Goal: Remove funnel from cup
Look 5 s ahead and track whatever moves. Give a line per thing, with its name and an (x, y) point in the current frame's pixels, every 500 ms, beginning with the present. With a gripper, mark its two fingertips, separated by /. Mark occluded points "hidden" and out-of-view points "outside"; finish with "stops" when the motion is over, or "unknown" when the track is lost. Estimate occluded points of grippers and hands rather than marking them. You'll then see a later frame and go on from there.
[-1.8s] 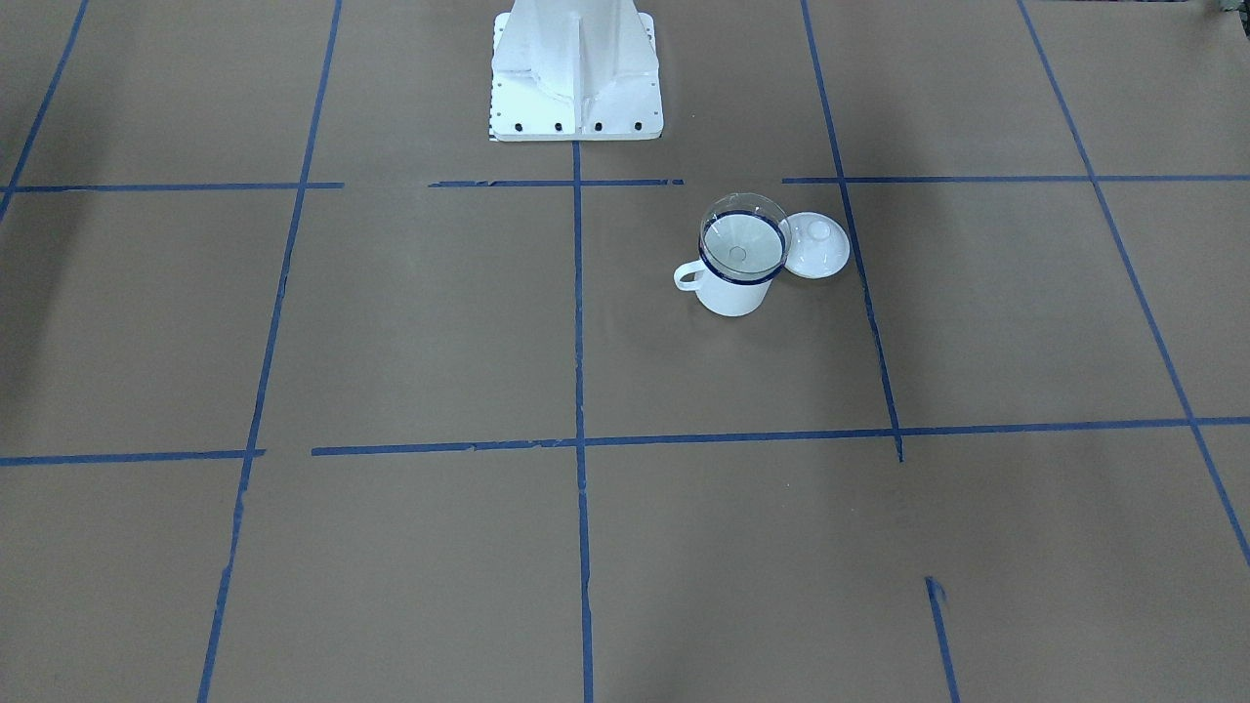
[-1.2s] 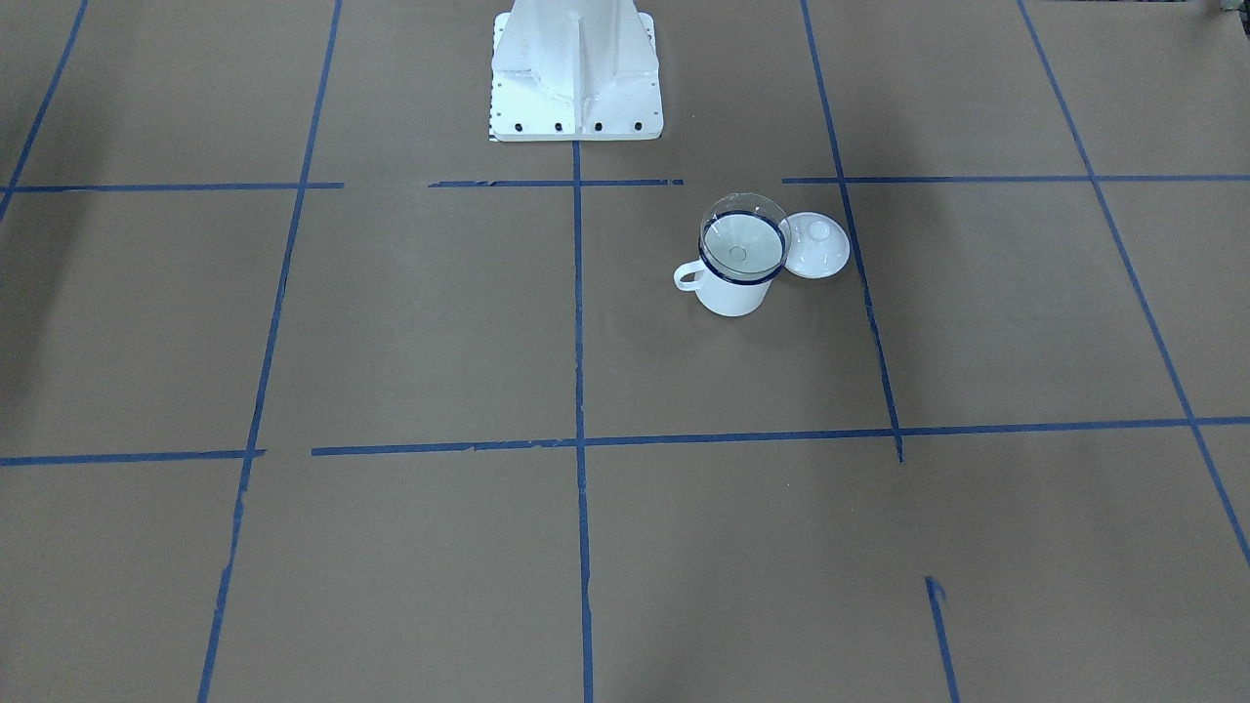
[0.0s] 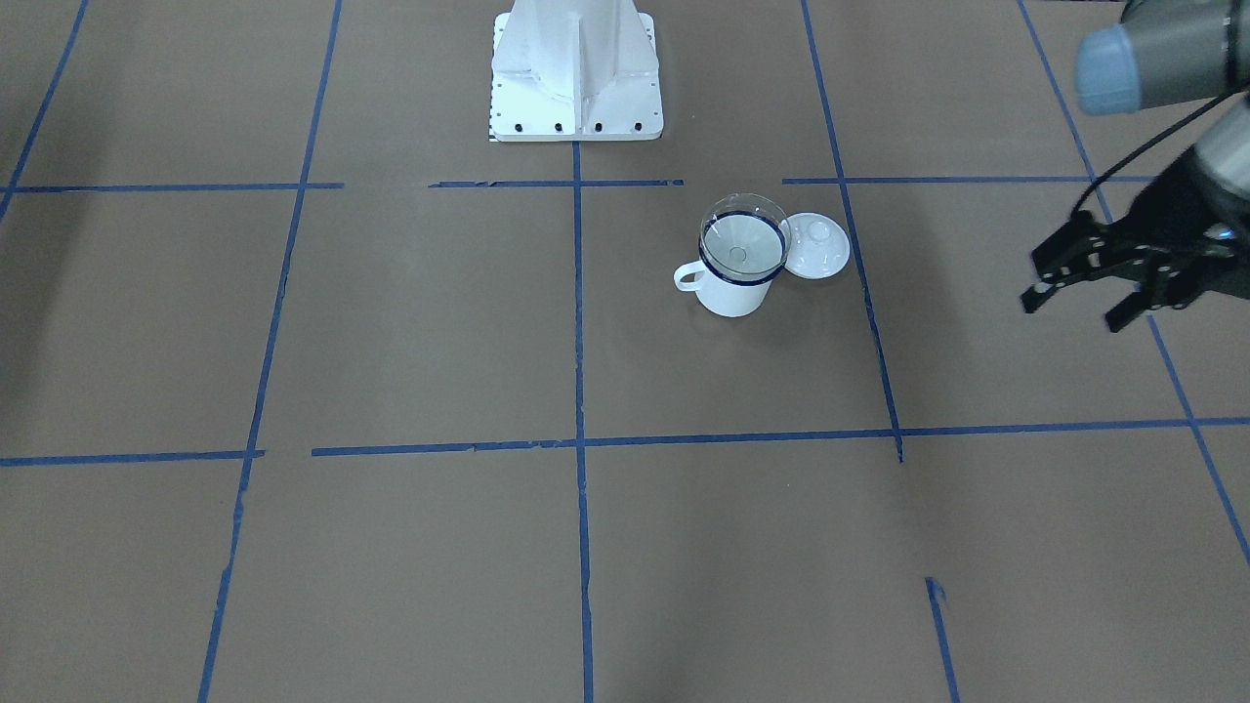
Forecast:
clear plastic funnel: (744, 238) (744, 238) (744, 238) (744, 238) (752, 232) (763, 223) (786, 307) (812, 419) (833, 502) (844, 522) (854, 542)
robot's left gripper: (1099, 325)/(1020, 307) (806, 264)/(736, 260) (742, 229)/(675, 232) (735, 234)/(673, 239) (715, 240)/(688, 242) (712, 227)/(708, 227) (751, 222)/(747, 222) (780, 400)/(779, 401) (841, 533)/(841, 535) (857, 565)/(857, 568) (861, 543)/(852, 571)

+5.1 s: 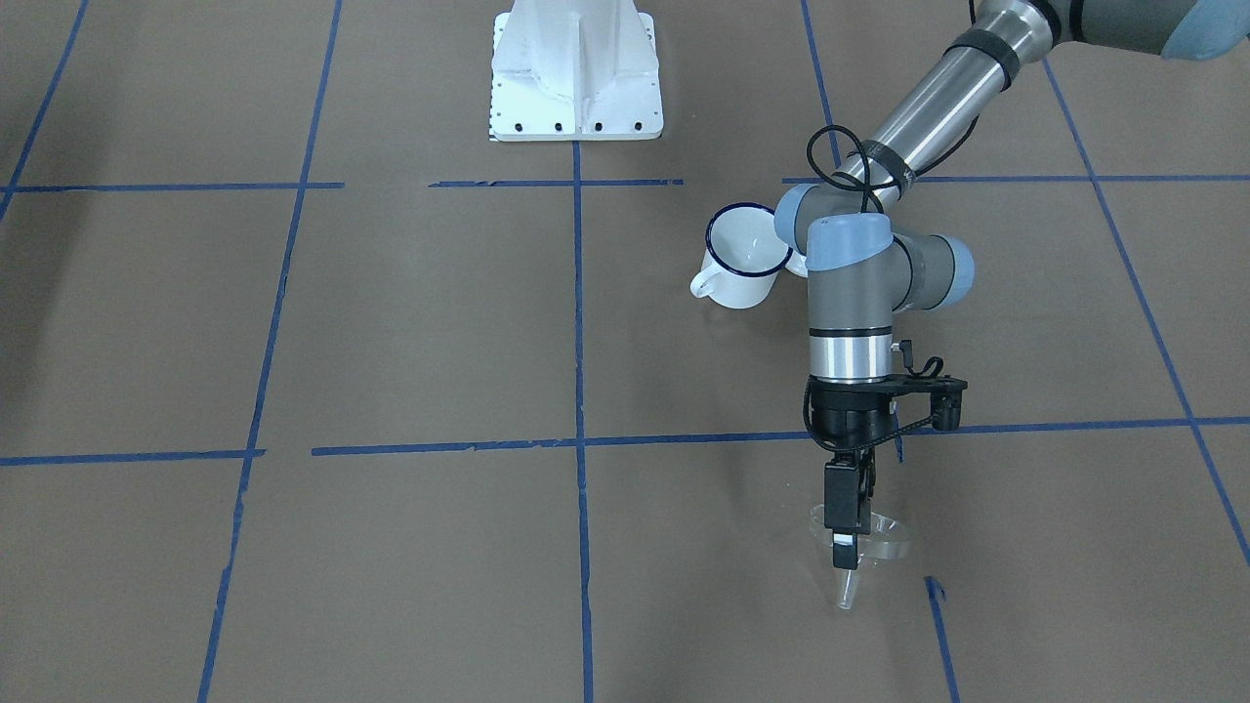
white round lid: (814, 244) (814, 244) (814, 244) (814, 244) (814, 244) (814, 244) (814, 244) (814, 244) (814, 244) (814, 243) (837, 213)
robot's left gripper: (860, 537)/(847, 567) (856, 436)/(805, 452) (922, 288)/(845, 290) (959, 204)/(882, 197) (887, 212)/(826, 203) (862, 240)/(805, 231) (852, 244)/(803, 237) (849, 243)/(801, 236) (843, 240)/(797, 233) (829, 239)/(806, 235) (854, 206)/(829, 202)

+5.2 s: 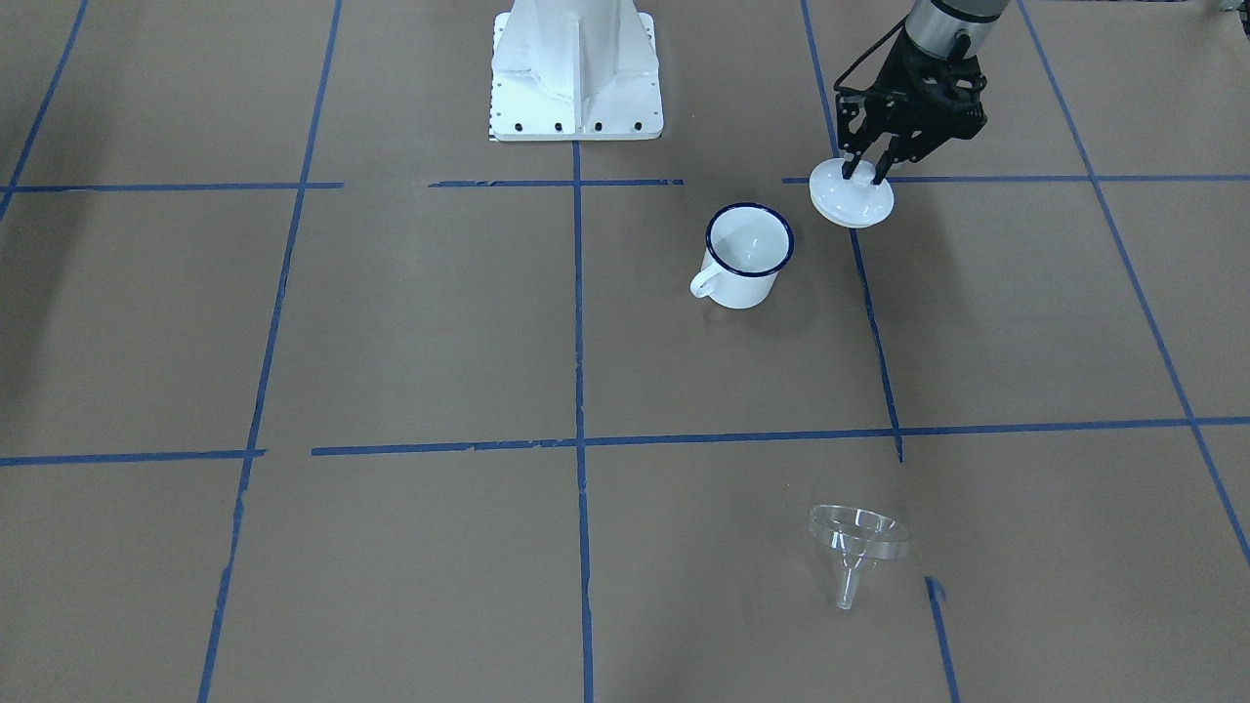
white round lid: (852, 193) (798, 220) (779, 231) (764, 239) (754, 238) stops
robot's left gripper: (871, 184)/(846, 179) (823, 204)/(796, 201) (789, 236)/(762, 233) (784, 237)/(757, 234) (770, 229)/(744, 227) (768, 226)/(742, 224) (769, 226)/(743, 224) (771, 228)/(743, 226) (801, 224)/(731, 216) (986, 263)/(904, 242) outside/(1183, 262)

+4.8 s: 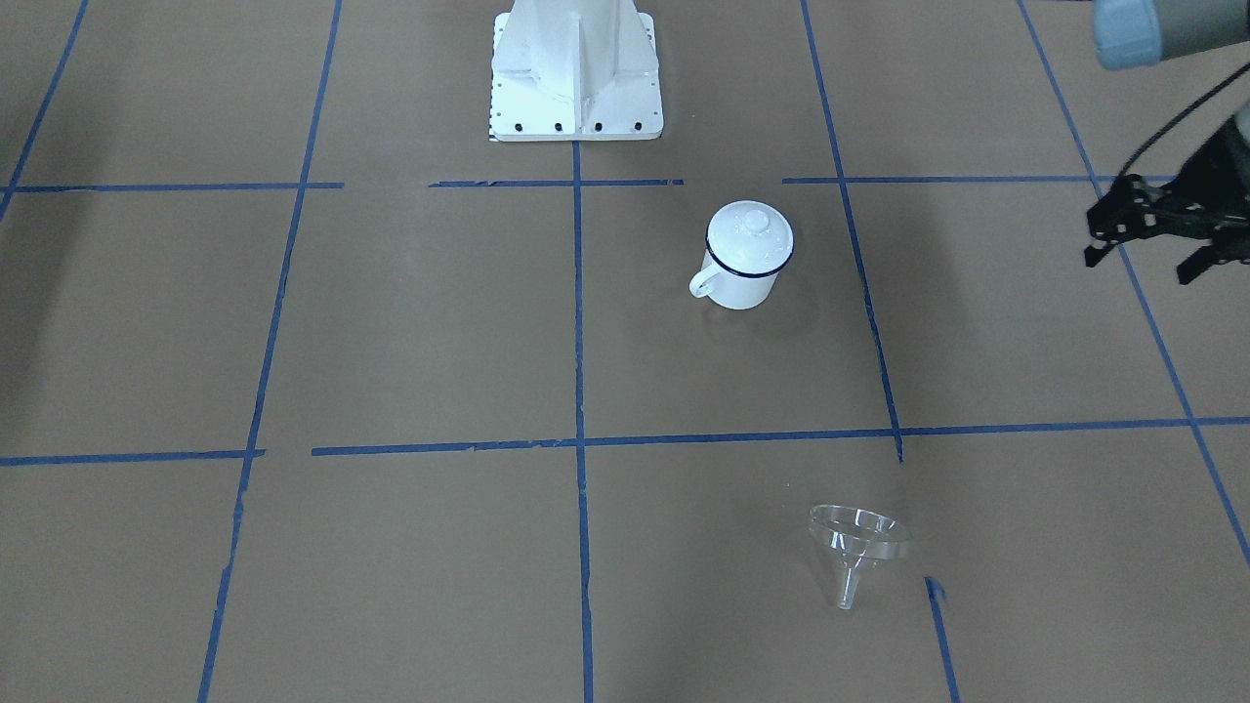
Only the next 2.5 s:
robot's left gripper: (1177, 278)/(1091, 262) outside outside stops

